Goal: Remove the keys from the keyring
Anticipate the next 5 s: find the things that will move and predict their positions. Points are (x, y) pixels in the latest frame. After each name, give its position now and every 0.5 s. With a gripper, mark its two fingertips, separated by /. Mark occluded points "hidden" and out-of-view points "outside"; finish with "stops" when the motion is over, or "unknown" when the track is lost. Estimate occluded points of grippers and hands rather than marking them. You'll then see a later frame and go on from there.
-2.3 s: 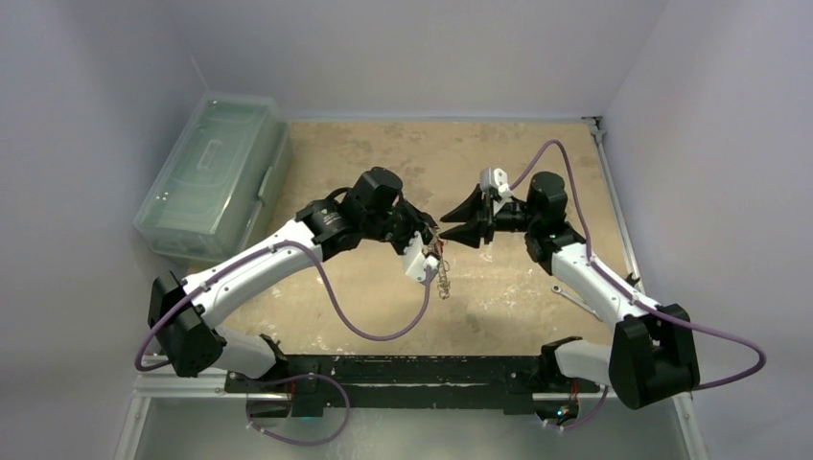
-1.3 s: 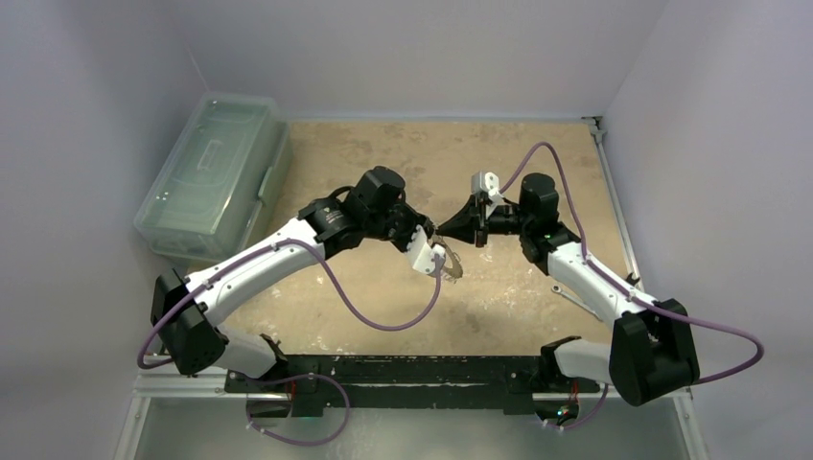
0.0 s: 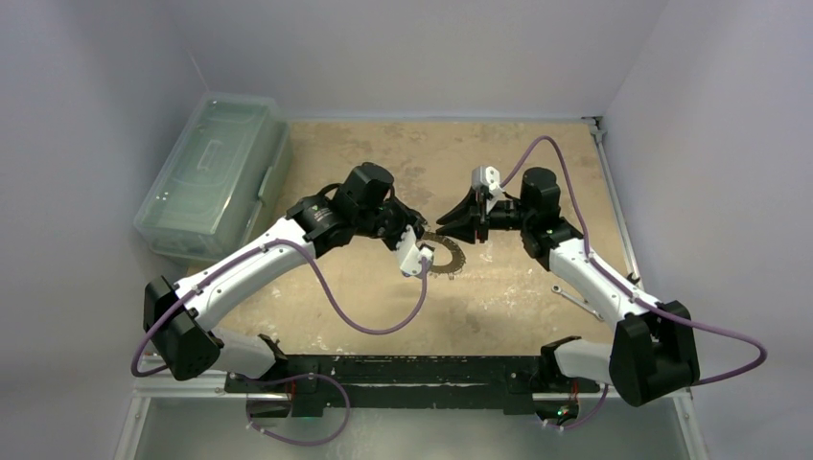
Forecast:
robot's left gripper: (421, 217)/(420, 219) (426, 221)/(425, 223) (426, 222)/(425, 224) (416, 226)/(415, 228) (418, 218)/(417, 220) (420, 219)/(420, 220) (421, 218)/(420, 220) (422, 223)/(421, 225) (423, 223)/(422, 225) (420, 222)/(420, 224) (403, 224)/(403, 226)
robot's right gripper: (436, 229)/(437, 221) (434, 232)/(435, 225) (431, 232)/(431, 232) (431, 227)/(431, 227) (434, 224)/(434, 224) (435, 225)/(436, 223) (435, 214)/(436, 204) (436, 229)/(435, 221) (427, 237)/(426, 232) (424, 233)/(424, 233) (425, 224)/(425, 224)

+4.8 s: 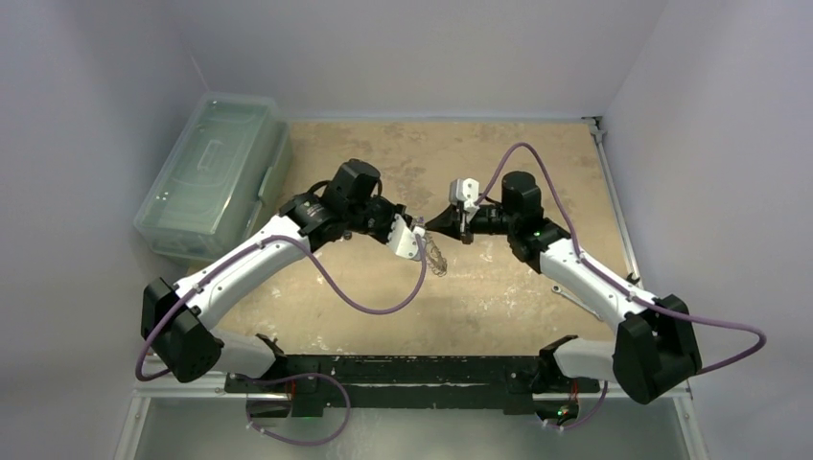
large metal keyring with keys: (432, 253) (441, 258) (445, 263) (441, 266) (438, 268) (441, 268) (439, 272) (441, 270) (442, 270) (431, 261) (428, 257)
robot's left gripper: (405, 217)/(404, 219) (409, 228)/(409, 230) (419, 239)/(418, 241) (405, 221)/(405, 229) (420, 241)/(419, 248) (426, 244)/(425, 248) (426, 240)/(426, 245) (426, 241)/(426, 249) (427, 247)/(427, 249) (419, 244)/(419, 246) (416, 236)/(415, 238)
robot's right gripper: (425, 226)/(425, 225) (425, 227)/(425, 227) (430, 233)/(430, 233) (432, 239)/(432, 239) (432, 242)/(432, 242) (432, 243)/(432, 243) (432, 243)/(432, 243) (432, 243)/(432, 243) (431, 243)/(431, 243) (432, 241)/(433, 234) (429, 242)/(429, 224)

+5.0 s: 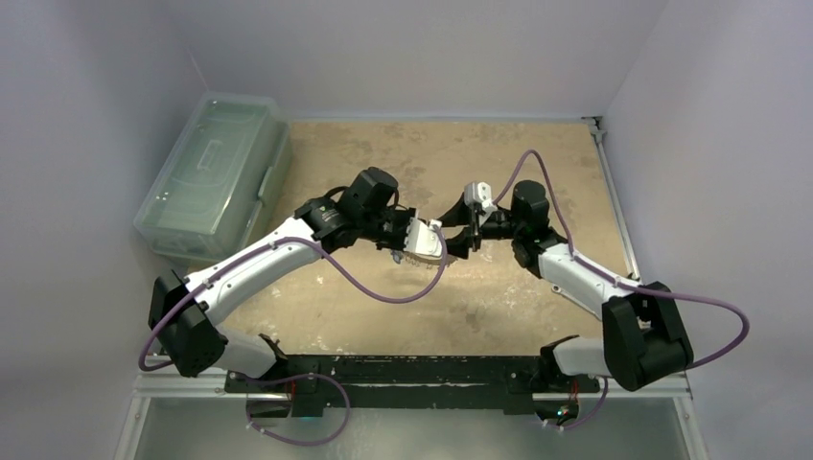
large metal keyring with keys: (428, 257) (429, 245) (432, 237) (434, 234) (434, 233) (433, 237) (431, 242) (436, 256) (440, 266) stops
robot's left gripper: (417, 235)/(417, 237) (428, 229)/(428, 231) (414, 229)/(414, 231) (412, 212)/(412, 217) (415, 218)/(415, 224) (424, 221)/(424, 226) (397, 208)/(398, 219) (428, 242)/(418, 266) (425, 253)/(415, 271) (405, 259)/(402, 265) (429, 253)/(409, 282)
robot's right gripper: (430, 246)/(430, 225) (433, 238)/(433, 236) (440, 225)/(441, 224) (436, 231)/(436, 230) (431, 227)/(431, 226) (431, 231)/(431, 230) (432, 240)/(432, 239) (437, 258)/(436, 256) (437, 263)/(436, 262) stops

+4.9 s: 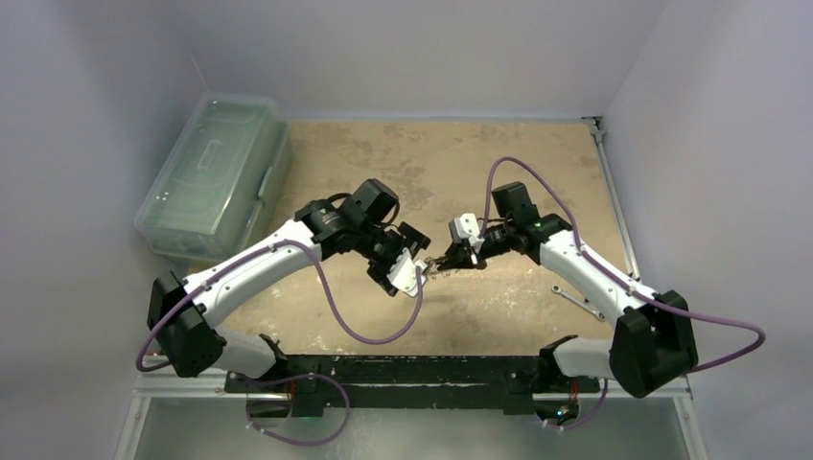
large metal keyring with keys: (441, 267) (439, 268) (435, 269) (434, 269) (433, 263) (431, 258) (431, 258) (429, 256) (432, 247) (438, 236) (433, 237)
robot's left gripper: (426, 251)/(407, 280) (422, 267)/(408, 284) (410, 262)/(392, 285) (419, 263)/(412, 275) (416, 241)/(415, 256) (420, 243)/(420, 253) (420, 241)/(420, 250) (419, 244)/(419, 246) (421, 229)/(422, 231) (422, 232)/(423, 233) (413, 236)/(414, 237)
robot's right gripper: (436, 266)/(435, 265) (434, 269)/(434, 268) (435, 267)/(434, 266) (430, 268)/(429, 266) (424, 258)/(424, 257) (424, 256)/(424, 254) (423, 255)/(423, 253) (424, 252)/(424, 250) (427, 237)/(427, 236) stops

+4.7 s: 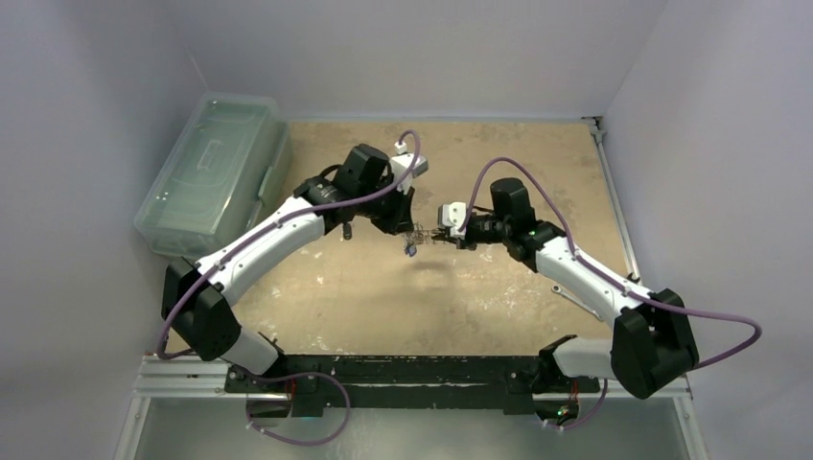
large metal keyring with keys: (436, 235) (431, 238) (423, 244) (421, 247) (420, 247) (420, 247) (424, 244) (429, 240) (437, 244) (441, 256) (435, 253)
robot's left gripper: (412, 228)/(413, 229) (408, 230)/(412, 232) (397, 215)/(404, 229) (406, 215)/(410, 225) (408, 223)/(411, 230) (414, 230)/(414, 231) (409, 225)/(410, 226) (414, 231)/(415, 232) (420, 247)/(421, 247) (425, 264)/(426, 264) (419, 255)/(430, 259)
robot's right gripper: (432, 235)/(432, 234) (431, 236)/(431, 235) (425, 242)/(425, 241) (423, 243)/(423, 241) (423, 242)/(423, 241) (423, 242)/(423, 241) (422, 235)/(422, 234) (428, 233)/(427, 232) (434, 242)/(434, 241) (438, 251)/(438, 250) (434, 260)/(434, 259)

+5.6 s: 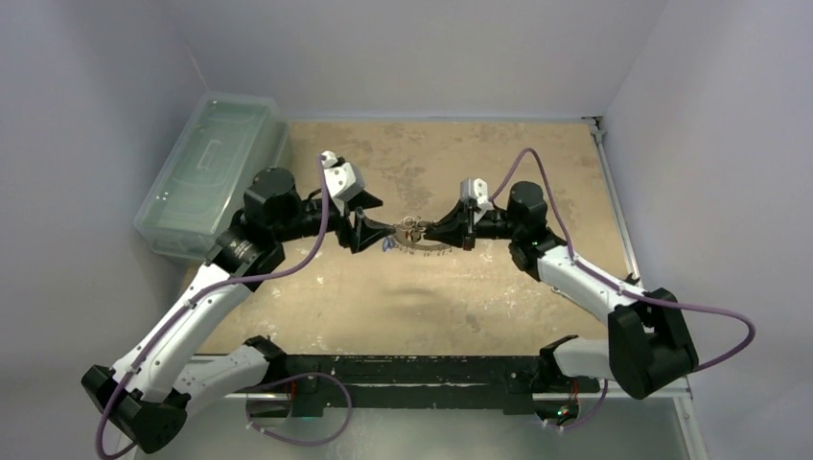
large metal keyring with keys: (422, 236) (419, 240) (419, 242) (419, 243) (419, 243) (419, 242) (422, 241) (427, 248) (435, 260) (441, 269) (434, 235)
robot's left gripper: (385, 203)/(396, 226) (409, 200)/(417, 219) (415, 202)/(422, 223) (425, 218)/(426, 221) (427, 215)/(427, 217) (426, 217)/(427, 219) (421, 219)/(422, 220) (419, 234)/(419, 235) (422, 264)/(423, 265) (415, 294)/(415, 295) (388, 230)/(393, 239)
robot's right gripper: (423, 233)/(424, 232) (424, 232)/(424, 231) (424, 233)/(424, 232) (425, 235)/(425, 234) (426, 234)/(425, 233) (425, 234)/(425, 233) (424, 231)/(424, 230) (428, 238)/(428, 237) (436, 262)/(436, 260) (437, 262)/(437, 261) (435, 233)/(435, 232)

